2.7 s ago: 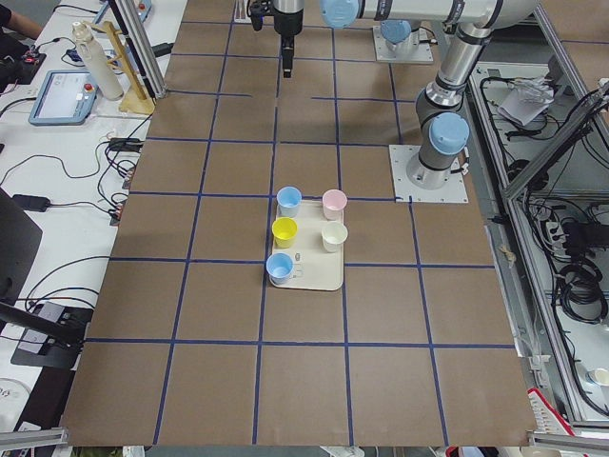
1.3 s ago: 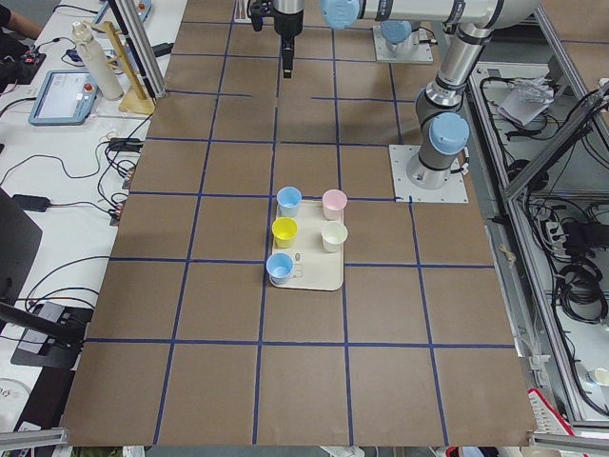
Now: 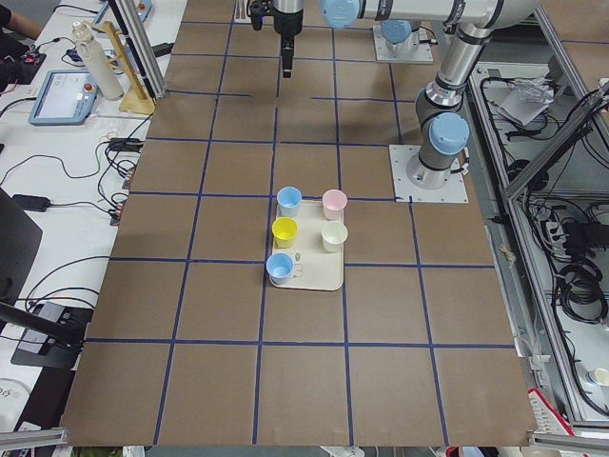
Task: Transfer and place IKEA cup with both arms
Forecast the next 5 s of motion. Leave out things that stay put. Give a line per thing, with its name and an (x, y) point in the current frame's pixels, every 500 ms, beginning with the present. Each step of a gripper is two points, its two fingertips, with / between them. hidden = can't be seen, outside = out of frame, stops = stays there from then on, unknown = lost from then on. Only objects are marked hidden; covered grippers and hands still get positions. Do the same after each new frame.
robot's left gripper: (287, 77)/(287, 58) (286, 77)/(287, 58) (289, 78)/(289, 59) (293, 76)/(294, 52) (298, 74)/(295, 43) (299, 61)/(293, 30) (303, 44)/(298, 13) (301, 39)/(296, 9) (300, 33)/(295, 3) (300, 28)/(295, 1) (297, 22)/(293, 1)
robot's right gripper: outside outside outside outside (285, 4)/(289, 7) outside/(290, 3) outside/(293, 1) outside/(294, 3) stops

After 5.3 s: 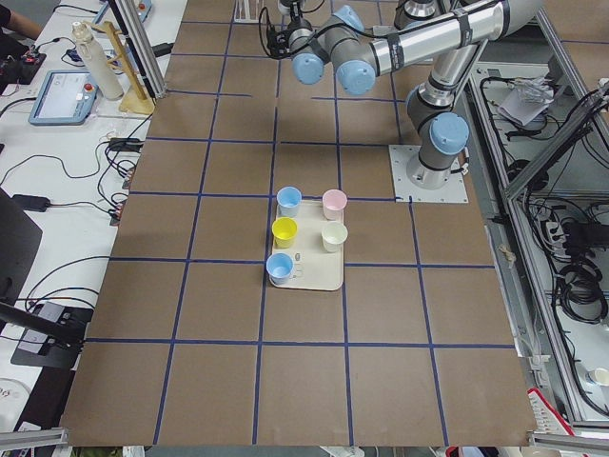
grey cup: (289, 4) (290, 3) (290, 2) (294, 6) (303, 16) (310, 73) (316, 129) (322, 180) hidden hidden hidden
robot's left gripper: (296, 20)/(293, 2) (295, 14)/(294, 5) (294, 9)/(294, 8) (295, 9)/(295, 7) (305, 35)/(305, 34) (314, 87)/(314, 86) (313, 141)/(313, 140) (321, 188)/(321, 187) (323, 241)/(324, 240) (318, 271)/(318, 270) (317, 277)/(318, 275)
robot's right gripper: outside/(296, 5) outside/(296, 5) outside/(296, 6) outside/(295, 4) outside outside outside outside outside outside outside

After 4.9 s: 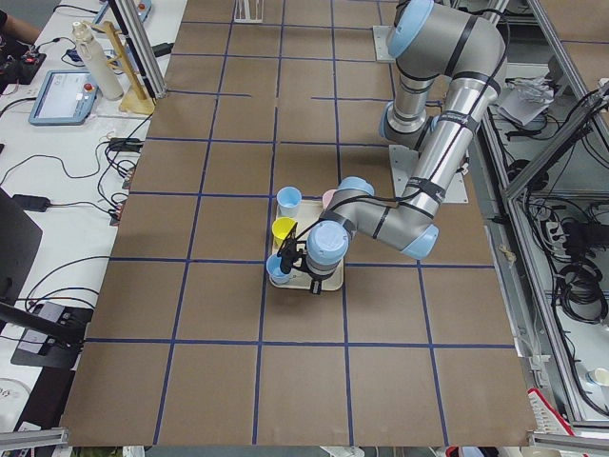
robot's left gripper: (317, 276)/(318, 275) (318, 277)/(318, 276) (324, 277)/(324, 275) (326, 277)/(326, 276) (326, 277)/(326, 275) (327, 277)/(327, 276) (329, 289)/(332, 269) (317, 277)/(323, 246) (278, 191)/(284, 164) (276, 104)/(277, 82) (294, 71)/(294, 52)

